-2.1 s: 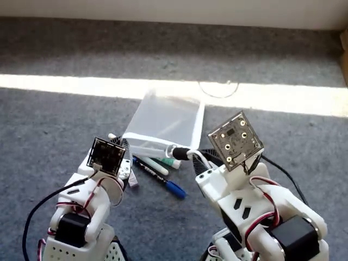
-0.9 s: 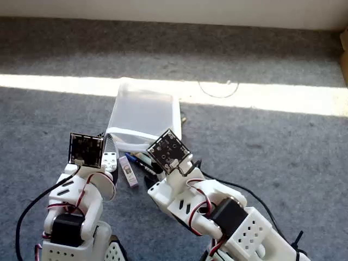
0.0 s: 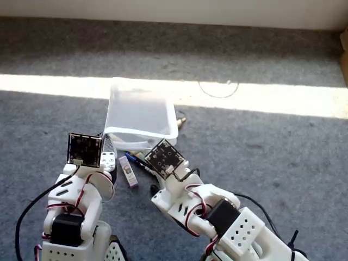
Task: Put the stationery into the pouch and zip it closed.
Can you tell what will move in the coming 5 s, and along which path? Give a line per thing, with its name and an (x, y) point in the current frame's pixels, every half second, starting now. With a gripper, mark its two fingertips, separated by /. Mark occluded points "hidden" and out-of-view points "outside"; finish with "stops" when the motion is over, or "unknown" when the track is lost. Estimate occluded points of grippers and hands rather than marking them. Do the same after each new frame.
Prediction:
translucent mesh zipper pouch: (141, 116) (141, 116) (141, 116) (141, 116) (141, 117) (141, 117) (141, 119) (141, 121) (140, 123) (140, 125) (139, 126)
left gripper: (103, 132)/(107, 134) (103, 132)/(107, 134) (103, 132)/(107, 134) (103, 133)/(107, 135) (103, 134)/(107, 136) (103, 134)/(108, 136) (102, 134)/(116, 138) (102, 135)/(120, 139) (101, 134)/(113, 139) (100, 133)/(105, 139) (99, 132)/(102, 139)
right gripper: (153, 185)/(171, 169) (145, 176)/(162, 162) (143, 170)/(156, 161) (146, 167)/(153, 162) (142, 171)/(156, 161) (133, 171)/(148, 160) (134, 167)/(144, 159) (137, 163)/(143, 158) (146, 160)/(152, 156) (156, 157)/(161, 153) (165, 152)/(170, 148)

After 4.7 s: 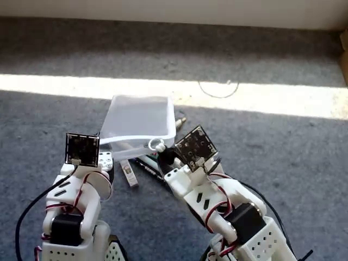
translucent mesh zipper pouch: (139, 126) (138, 127) (135, 127) (124, 127) (116, 128) (112, 125) (103, 114) (106, 110) (111, 109) (108, 110) (100, 112)
left gripper: (99, 132)/(102, 139) (99, 132)/(102, 139) (96, 132)/(99, 138) (86, 133)/(89, 139) (78, 133)/(82, 139) (73, 132)/(77, 138) (62, 127)/(67, 133) (63, 124)/(68, 129) (68, 117)/(72, 122) (67, 109)/(72, 113) (62, 110)/(67, 112)
right gripper: (159, 156)/(165, 152) (169, 150)/(174, 146) (171, 148)/(177, 145) (175, 148)/(191, 142) (177, 147)/(204, 139) (178, 150)/(204, 141) (179, 150)/(204, 142) (180, 152)/(203, 144) (181, 153)/(202, 145) (181, 152)/(203, 145) (178, 142)/(202, 138)

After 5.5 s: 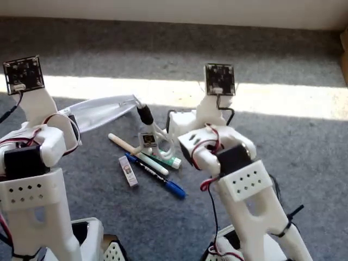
right gripper: (171, 121)/(197, 122) (165, 109)/(186, 116) (166, 116)/(184, 125) (168, 120)/(184, 128) (168, 122)/(184, 130) (169, 124)/(183, 132) (170, 125)/(181, 132) (170, 125)/(178, 132) (171, 125)/(176, 130) (172, 126)/(176, 130) (176, 121)/(181, 126)

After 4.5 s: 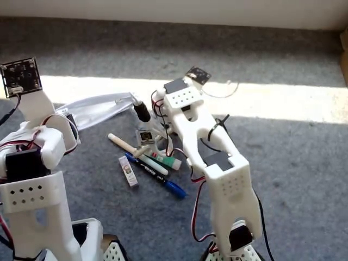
beige pen with gold tip: (160, 138) (164, 137) (166, 132) (172, 120) (174, 116) (178, 111) (192, 101) (161, 85) (132, 76) (120, 76) (115, 78)
right gripper: (172, 126)/(176, 130) (176, 121)/(181, 126) (177, 116)/(182, 120) (176, 105)/(182, 110) (179, 100)/(185, 104) (182, 94)/(189, 97) (196, 79)/(204, 82) (164, 69)/(175, 70) (134, 62)/(146, 62) (121, 63)/(132, 62) (114, 66)/(126, 64)

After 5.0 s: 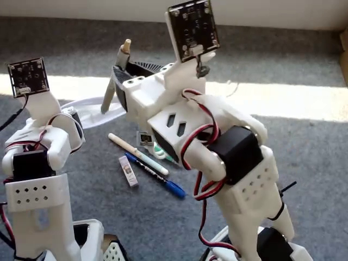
translucent mesh zipper pouch: (99, 112) (99, 112) (99, 112) (99, 112) (99, 113) (99, 112) (97, 111) (94, 109) (88, 107) (82, 105) (79, 104)
beige pen with gold tip: (115, 78) (107, 83) (110, 89) (110, 89) (116, 106) (103, 114) (99, 114) (95, 113) (91, 111) (86, 111) (82, 111)
left gripper: (63, 110)/(67, 113) (63, 110)/(67, 113) (63, 110)/(67, 113) (63, 110)/(67, 113) (63, 110)/(67, 113) (63, 110)/(67, 113) (61, 110)/(66, 113) (57, 110)/(62, 113) (52, 109)/(57, 112) (45, 109)/(50, 112) (42, 109)/(47, 111)
right gripper: (114, 66)/(126, 64) (104, 71)/(115, 68) (105, 81)/(116, 76) (105, 81)/(116, 76) (111, 84)/(125, 75) (112, 85)/(127, 75) (117, 91)/(131, 81) (128, 105)/(141, 97) (143, 137)/(157, 129) (146, 152)/(160, 143) (147, 156)/(161, 146)

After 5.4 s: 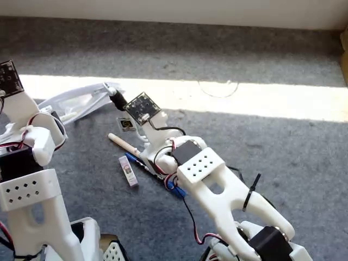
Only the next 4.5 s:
translucent mesh zipper pouch: (79, 104) (79, 103) (79, 103) (79, 103) (79, 103) (79, 103) (79, 103) (79, 103) (79, 103) (94, 109)
beige pen with gold tip: (82, 111) (82, 111) (82, 111) (82, 111) (82, 111) (82, 111) (82, 111) (82, 111) (82, 111) (95, 113)
green glue stick: hidden hidden hidden hidden (182, 159) (182, 160) (182, 159) (182, 156) (183, 153) (189, 146)
left gripper: (42, 109)/(47, 111) (42, 109)/(47, 111) (42, 109)/(47, 111) (42, 109)/(47, 111) (42, 109)/(47, 111) (42, 109)/(47, 111) (42, 109)/(47, 111) (42, 109)/(47, 111) (42, 109)/(47, 111) (58, 109)/(63, 112)
right gripper: (148, 158)/(162, 148) (151, 162)/(164, 151) (157, 159)/(169, 150) (166, 159)/(179, 149) (171, 159)/(184, 150) (172, 159)/(184, 150) (173, 158)/(183, 151) (173, 154)/(184, 147) (173, 151)/(184, 144) (180, 142)/(190, 136)

